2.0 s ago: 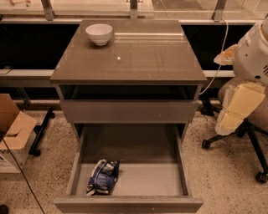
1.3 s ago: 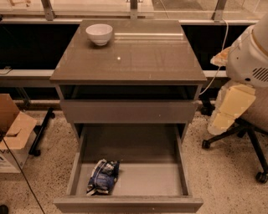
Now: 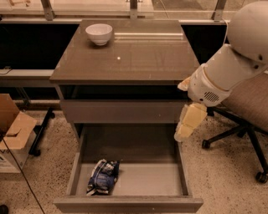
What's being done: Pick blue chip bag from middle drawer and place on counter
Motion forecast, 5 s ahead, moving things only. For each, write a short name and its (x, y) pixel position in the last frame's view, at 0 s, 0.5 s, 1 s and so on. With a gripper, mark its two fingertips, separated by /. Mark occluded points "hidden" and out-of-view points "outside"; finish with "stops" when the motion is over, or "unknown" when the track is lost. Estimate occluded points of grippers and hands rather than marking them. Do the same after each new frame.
robot gripper: (178, 87)/(179, 139) (173, 92)/(174, 142) (168, 98)/(169, 144) (159, 106)/(160, 150) (150, 114)/(151, 155) (142, 120)/(143, 160) (136, 124)/(137, 162) (129, 129)/(131, 165) (126, 134)/(128, 168) (124, 139)/(125, 171) (119, 143)/(121, 174)

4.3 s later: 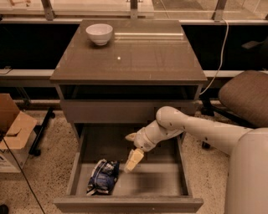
blue chip bag: (103, 177) (103, 177) (103, 177) (103, 177) (103, 177) (103, 178) (102, 179) (102, 176) (102, 174) (105, 170) (110, 167)
robot gripper: (126, 138)/(127, 171) (121, 142)/(122, 173) (118, 146)/(119, 176) (116, 149)/(117, 178) (114, 153)/(115, 181) (111, 160)/(112, 177) (108, 166)/(109, 173) (108, 163)/(109, 169) (107, 160)/(108, 166) (111, 156)/(113, 161) (117, 152)/(120, 158)

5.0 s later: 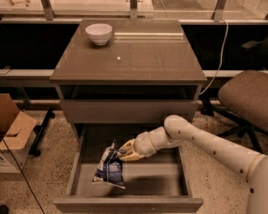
blue chip bag: (110, 167) (118, 160) (125, 151) (132, 138) (138, 122) (142, 108) (144, 97) (148, 83) (151, 69) (153, 54) (155, 40)
robot gripper: (117, 152)/(120, 158) (124, 145)/(127, 152) (131, 135)/(134, 143) (137, 120)/(140, 128) (142, 104)/(145, 112) (146, 89)/(149, 98) (149, 78)/(152, 87) (154, 65)/(157, 74) (158, 52)/(160, 61) (162, 39)/(162, 48) (165, 26)/(165, 35)

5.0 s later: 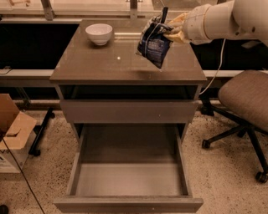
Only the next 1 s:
blue chip bag: (155, 40) (159, 41) (162, 45)
robot gripper: (165, 26)/(165, 35) (168, 28)/(166, 35) (171, 32)/(170, 39)

